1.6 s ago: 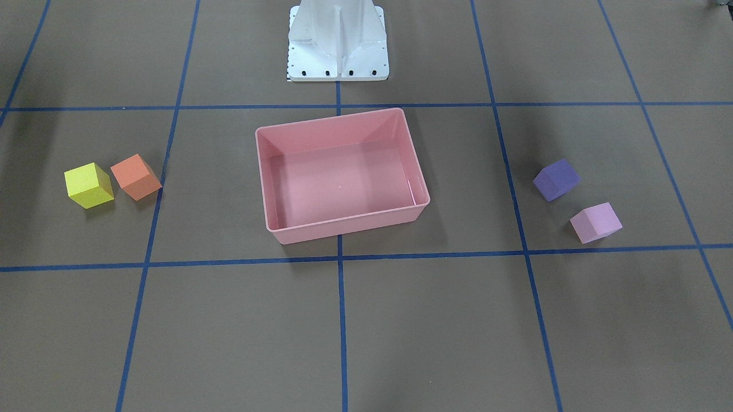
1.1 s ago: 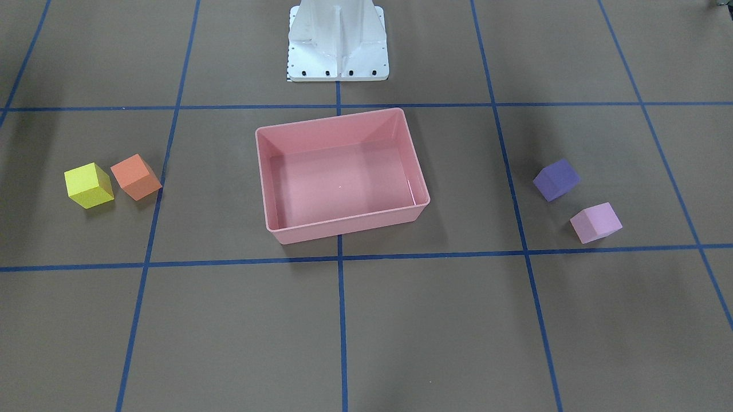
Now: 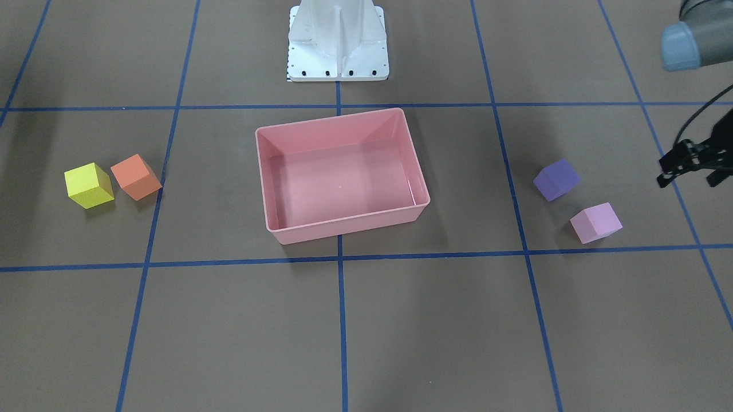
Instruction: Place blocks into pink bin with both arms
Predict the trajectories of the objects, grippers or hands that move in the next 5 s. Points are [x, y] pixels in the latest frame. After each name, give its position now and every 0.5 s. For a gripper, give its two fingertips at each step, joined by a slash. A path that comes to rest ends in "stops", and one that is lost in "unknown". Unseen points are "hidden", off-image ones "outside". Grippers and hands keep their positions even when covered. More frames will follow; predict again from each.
purple block: [557, 180] [557, 180] [557, 180] [557, 180] [557, 180] [558, 178] [560, 176] [562, 174] [452, 155] [363, 146] [336, 158]
robot's left gripper: [703, 184]/[657, 184] [602, 169]/[564, 180] [588, 161]/[553, 173] [580, 163]/[547, 175] [579, 170]/[546, 182] [572, 174]/[548, 183] [587, 173]/[567, 182] [575, 166]/[556, 178] [454, 136]/[434, 150] [366, 138]/[345, 152] [350, 143]/[325, 160]
robot's right gripper: outside outside outside outside outside outside outside outside outside outside [3, 165]/outside

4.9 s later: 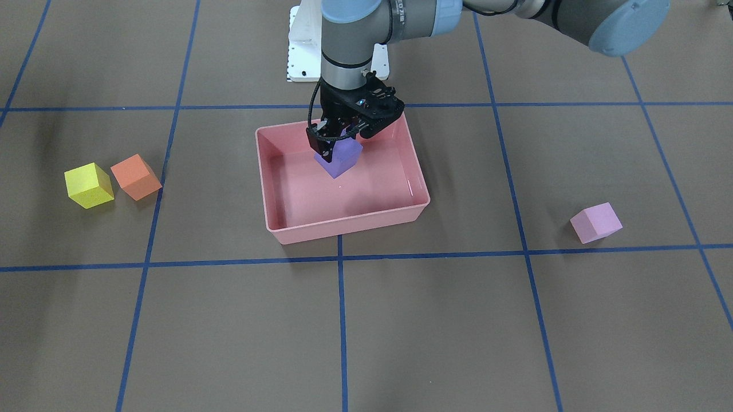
purple block: [339, 156] [326, 166] [313, 176] stops
yellow block: [89, 185] [89, 185] [89, 185] [89, 185] [89, 185] [89, 185] [89, 185] [83, 185] [77, 180] [115, 168] [238, 150]
robot's left gripper: [349, 145]/[328, 160] [353, 139]/[321, 160] [358, 143]/[324, 164] [359, 145]/[326, 166] [360, 145]/[326, 166] [360, 145]/[327, 166] [360, 145]/[327, 166] [360, 144]/[327, 165] [416, 145]/[374, 158] [535, 172]/[489, 180] [584, 193]/[540, 199]
robot's right gripper: outside [47, 168]/outside [98, 171]/[52, 184] [106, 174]/[62, 190] [103, 180]/[60, 196] [100, 183]/[57, 198] [110, 180]/[69, 195] [105, 183]/[78, 193] [79, 177]/[51, 189] [124, 166]/[92, 175] [255, 151]/[222, 157]

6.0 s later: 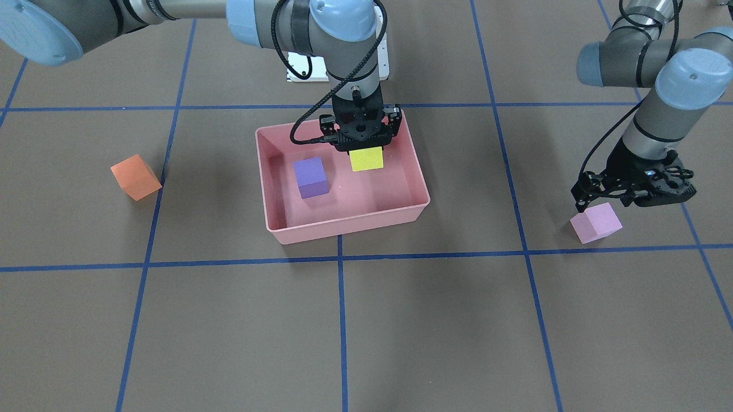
yellow block: [365, 152] [377, 165] [387, 176] stops
light pink block: [596, 222] [596, 222] [596, 222] [596, 222] [595, 222] [594, 221] [593, 220] [584, 197] [514, 164] [415, 125] [372, 115]
robot's left gripper: [621, 204]/[579, 209] [626, 207]/[585, 212] [628, 209]/[587, 214] [626, 213]/[587, 218] [625, 215]/[586, 221] [620, 226]/[584, 233] [611, 227]/[587, 232] [611, 207]/[586, 213] [542, 163]/[517, 172] [425, 123]/[401, 131] [389, 114]/[366, 121]
robot's right gripper: [380, 149]/[352, 153] [384, 151]/[357, 155] [393, 146]/[352, 151] [395, 145]/[353, 150] [394, 145]/[352, 150] [391, 147]/[348, 152] [371, 152]/[326, 156] [305, 163]/[258, 169] [223, 170]/[173, 180] [171, 168]/[123, 182] [151, 159]/[106, 174]

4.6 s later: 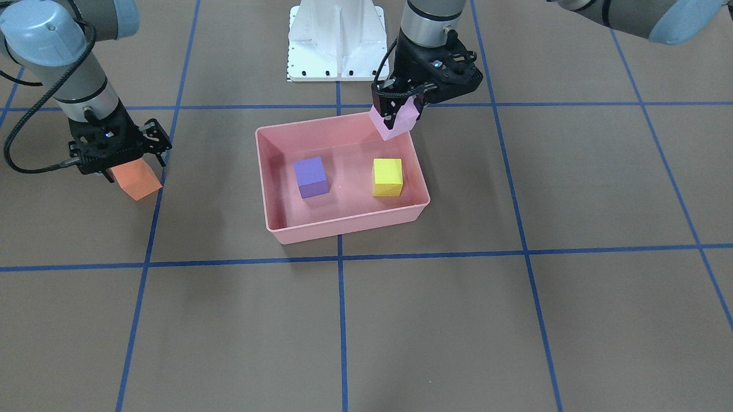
light pink block: [394, 117] [365, 115] [353, 139] [343, 165] [340, 172] stops
orange block: [136, 176] [136, 176] [136, 176] [136, 176] [136, 176] [136, 176] [135, 176] [133, 176] [130, 176] [144, 170] [168, 161]
robot's left gripper: [414, 119]/[390, 127] [382, 116]/[359, 124] [362, 144]/[338, 153] [368, 144]/[329, 157] [369, 145]/[330, 158] [369, 146]/[330, 159] [369, 146]/[330, 159] [371, 147]/[332, 160] [371, 147]/[332, 160] [400, 156]/[357, 167] [538, 178]/[491, 183]
robot's right gripper: [164, 167]/[117, 181] [150, 159]/[105, 173] [147, 158]/[102, 172] [144, 159]/[99, 173] [145, 165]/[102, 182] [149, 170]/[107, 188] [150, 171]/[109, 188] [157, 174]/[117, 191] [155, 174]/[128, 186] [129, 171]/[101, 184] [180, 161]/[149, 171]

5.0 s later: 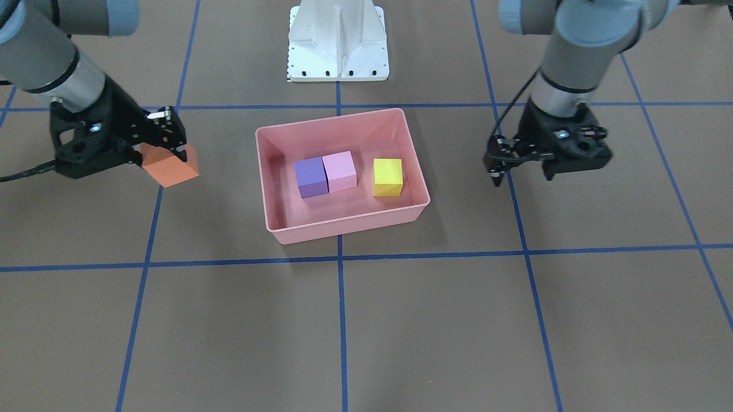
orange block: [168, 160] [248, 166] [322, 174] [355, 204] stops
robot's left gripper: [542, 178]/[495, 183] [631, 184]/[582, 185] [643, 194]/[597, 194] [657, 195]/[611, 198] [664, 202]/[618, 205] [714, 198]/[664, 199] outside outside outside outside outside
robot's right gripper: [183, 160]/[153, 170] [302, 157]/[272, 161] [335, 171]/[303, 174] [326, 167]/[279, 172] [246, 192]/[199, 196] [92, 216]/[37, 219] outside outside outside outside outside

